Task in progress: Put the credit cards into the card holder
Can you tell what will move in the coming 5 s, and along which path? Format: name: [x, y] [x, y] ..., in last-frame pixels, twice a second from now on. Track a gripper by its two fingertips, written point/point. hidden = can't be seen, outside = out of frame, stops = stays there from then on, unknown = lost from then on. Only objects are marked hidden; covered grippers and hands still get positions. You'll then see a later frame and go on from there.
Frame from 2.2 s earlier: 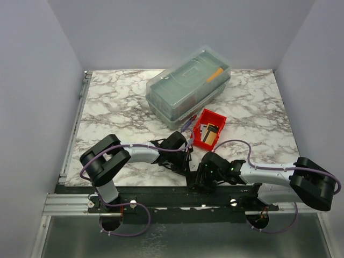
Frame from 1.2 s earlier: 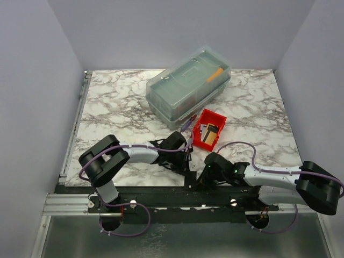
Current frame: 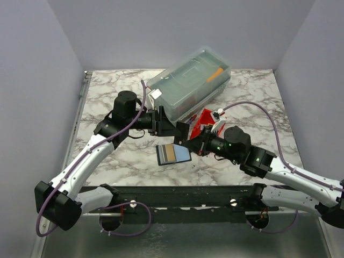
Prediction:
black credit card: [182, 133] [184, 131] [184, 132] [172, 141] [167, 148] [169, 152] [170, 154] [172, 152] [173, 151] stops
robot's left gripper: [176, 133]/[181, 133] [180, 132]/[182, 133] [181, 132]/[181, 132] [165, 139]/[165, 139] [165, 147]/[165, 147] [168, 151]/[168, 151] [169, 153]/[169, 153] [171, 150]/[171, 150] [172, 151]/[172, 151] stops
robot's right gripper: [183, 143]/[183, 143] [185, 141]/[185, 141] [186, 142]/[186, 142] [184, 141]/[196, 143] [183, 149]/[189, 149] [184, 152]/[189, 153] [184, 152]/[189, 153] [183, 152]/[189, 153] [183, 152]/[189, 153] [184, 152]/[189, 153] [187, 156]/[193, 157]

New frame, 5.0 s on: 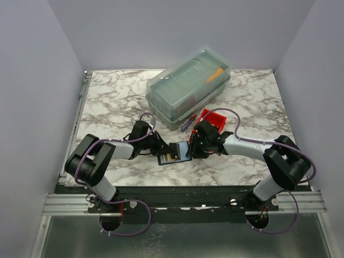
black folding card holder: [174, 153] [173, 152] [173, 151] [173, 151] [173, 150] [173, 150] [174, 150] [176, 149] [180, 150] stops
robot's left gripper: [173, 150]/[173, 150] [177, 150]/[177, 150] [179, 151]/[182, 149] [176, 152]/[186, 149] [156, 148]/[169, 143] [153, 151]/[163, 142] [158, 149]/[166, 141] [163, 146]/[170, 136] [175, 146]/[183, 138] [178, 148]/[186, 141] [182, 147]/[182, 147]
robot's right gripper: [187, 155]/[193, 157] [190, 158]/[190, 158] [189, 158]/[189, 158] [190, 158]/[190, 158] [187, 155]/[195, 157] [184, 148]/[191, 149] [184, 150]/[188, 151] [180, 151]/[184, 152] [187, 151]/[193, 153] [196, 142]/[205, 144] [192, 139]/[199, 140]

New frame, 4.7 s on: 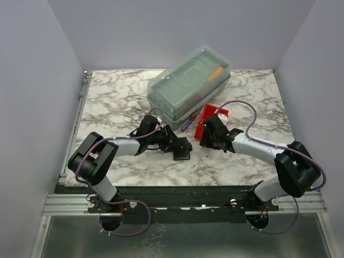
robot's right gripper: [201, 142]/[209, 144] [185, 136]/[192, 137] [188, 143]/[191, 143] [191, 143]/[191, 143] [196, 146]/[196, 146] [189, 145]/[189, 145] [185, 146]/[185, 146] [181, 147]/[181, 147] [179, 137]/[184, 137] [188, 146]/[194, 146] [189, 145]/[191, 145]

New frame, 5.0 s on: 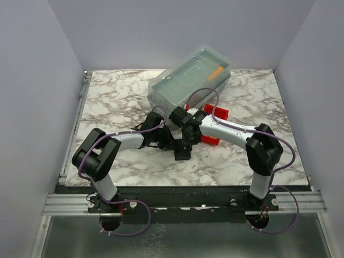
robot's left gripper: [179, 147]/[180, 147] [179, 147]/[180, 147] [179, 147]/[180, 147] [179, 147]/[180, 147] [179, 147]/[180, 147] [180, 148]/[180, 147] [179, 148]/[182, 146] [173, 149]/[180, 145] [174, 152]/[179, 148] stops
robot's right gripper: [189, 144]/[191, 144] [189, 145]/[191, 145] [191, 144]/[191, 144] [192, 145]/[192, 145] [189, 144]/[189, 144] [187, 145]/[187, 145] [188, 143]/[188, 143] [182, 143]/[191, 144] [189, 148]/[192, 148] [191, 145]/[192, 145] [192, 145]/[193, 145]

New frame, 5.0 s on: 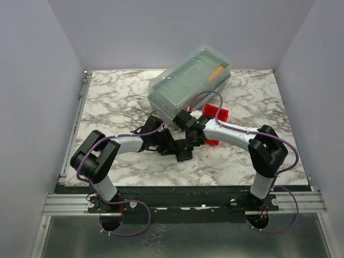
robot's left gripper: [176, 152]/[180, 149] [178, 147]/[181, 146] [181, 148]/[181, 148] stops
robot's right gripper: [192, 145]/[193, 145] [192, 146]/[192, 146] [192, 146]/[192, 146] [189, 146]/[189, 146] [191, 146]/[191, 146] [189, 147]/[189, 147] [188, 148]/[188, 148] [187, 148]/[187, 148] [187, 150]/[187, 150] [188, 150]/[188, 150] [181, 137]/[188, 137]

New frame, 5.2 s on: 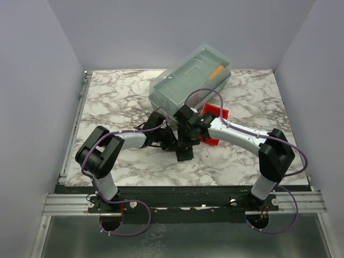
robot's right gripper: [180, 144]/[189, 144] [185, 147]/[191, 146] [187, 147]/[191, 147] [189, 146]/[191, 146] [191, 147]/[191, 147] [191, 144]/[191, 144] [189, 144]/[189, 144] [189, 145]/[189, 145] [186, 140]/[191, 140] [188, 145]/[193, 144] [190, 146]/[193, 145]

